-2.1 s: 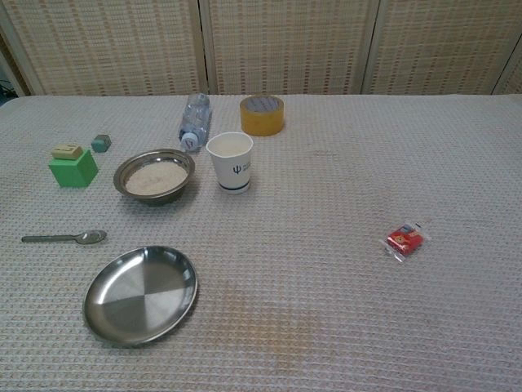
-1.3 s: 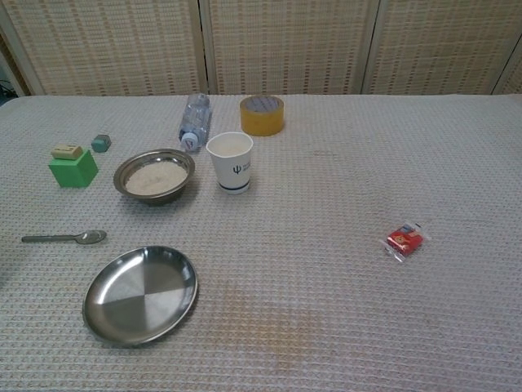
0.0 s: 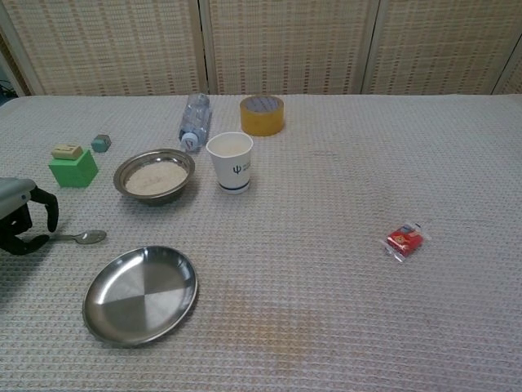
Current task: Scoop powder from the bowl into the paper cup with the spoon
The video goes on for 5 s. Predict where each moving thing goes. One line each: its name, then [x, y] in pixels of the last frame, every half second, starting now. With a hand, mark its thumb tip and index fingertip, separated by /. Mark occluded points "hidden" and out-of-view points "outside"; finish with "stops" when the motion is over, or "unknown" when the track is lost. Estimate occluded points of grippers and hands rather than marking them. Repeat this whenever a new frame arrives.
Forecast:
clear plastic spoon: [69, 238] [69, 238] [68, 238] [64, 236] [70, 210] [96, 177] [120, 164] [121, 163] [132, 164] [139, 171] [142, 173]
left robot hand: [47, 238]/[51, 230] [51, 241]/[56, 234] [53, 242]/[56, 236] [48, 240]/[51, 233] [53, 215]/[56, 208] [77, 180]/[81, 173] [96, 163]/[100, 156] [96, 159]/[104, 151] [108, 159]/[118, 151] [117, 166]/[126, 158] [120, 169]/[129, 162]

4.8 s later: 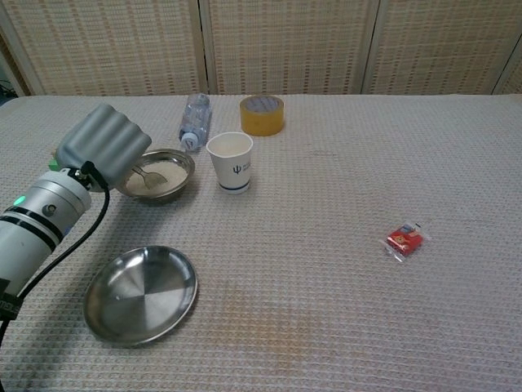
clear plastic spoon: [142, 173] [141, 174] [143, 175] [139, 173] [134, 161] [132, 158] [130, 166] [151, 143] [184, 132] [201, 129] [206, 124]
left robot hand: [121, 169]/[130, 161] [118, 170]/[127, 163] [124, 172]/[130, 163] [121, 170]/[125, 162] [113, 156]/[116, 150] [110, 153]/[113, 147] [108, 163]/[111, 158] [126, 143]/[129, 139] [159, 131]/[161, 127] [177, 124]/[179, 120] [183, 117]/[187, 111]

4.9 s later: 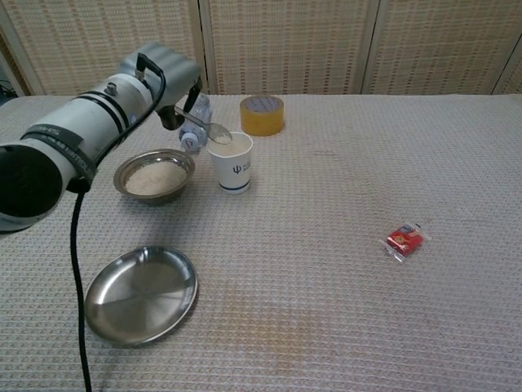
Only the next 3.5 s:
clear plastic spoon: [205, 126] [210, 119] [212, 121] [204, 119] [155, 183] [149, 259] [150, 293] [151, 295]
left robot hand: [182, 118]/[185, 113] [187, 111]/[193, 104] [189, 112]/[198, 105] [179, 110]/[183, 104] [131, 180]/[137, 173] [123, 255]/[131, 247] [124, 283]/[151, 255] [77, 238]/[111, 177]

